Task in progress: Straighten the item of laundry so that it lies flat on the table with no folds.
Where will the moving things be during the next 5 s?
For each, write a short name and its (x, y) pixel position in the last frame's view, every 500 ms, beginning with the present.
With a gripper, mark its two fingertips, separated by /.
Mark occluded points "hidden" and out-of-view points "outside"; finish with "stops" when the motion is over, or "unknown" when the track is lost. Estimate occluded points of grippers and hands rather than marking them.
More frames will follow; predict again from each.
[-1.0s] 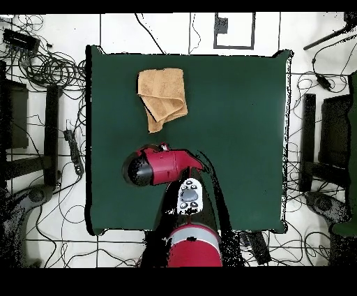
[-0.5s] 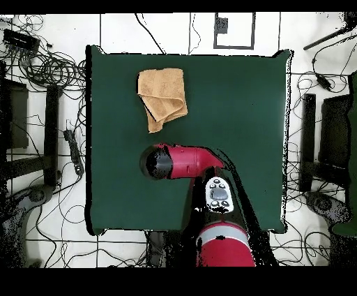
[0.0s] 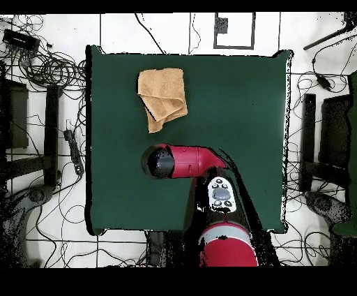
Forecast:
gripper: (167, 153)/(177, 152) (161, 152)/(172, 151) (151, 150)/(162, 148) (147, 146)/(157, 144) (146, 141)/(156, 139) (144, 137)/(154, 135) (146, 135)/(156, 133) (146, 136)/(156, 134) (145, 135)/(156, 134) (144, 131)/(155, 129) (145, 126)/(156, 124)

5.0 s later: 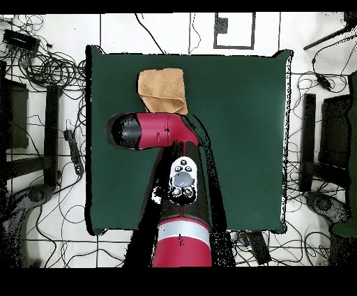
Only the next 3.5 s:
gripper: (145, 126)/(156, 124) (150, 128)/(161, 126) (151, 128)/(163, 127) (155, 127)/(166, 125) (156, 126)/(167, 125) (157, 130)/(167, 128) (160, 128)/(164, 127) (162, 127)/(162, 127)

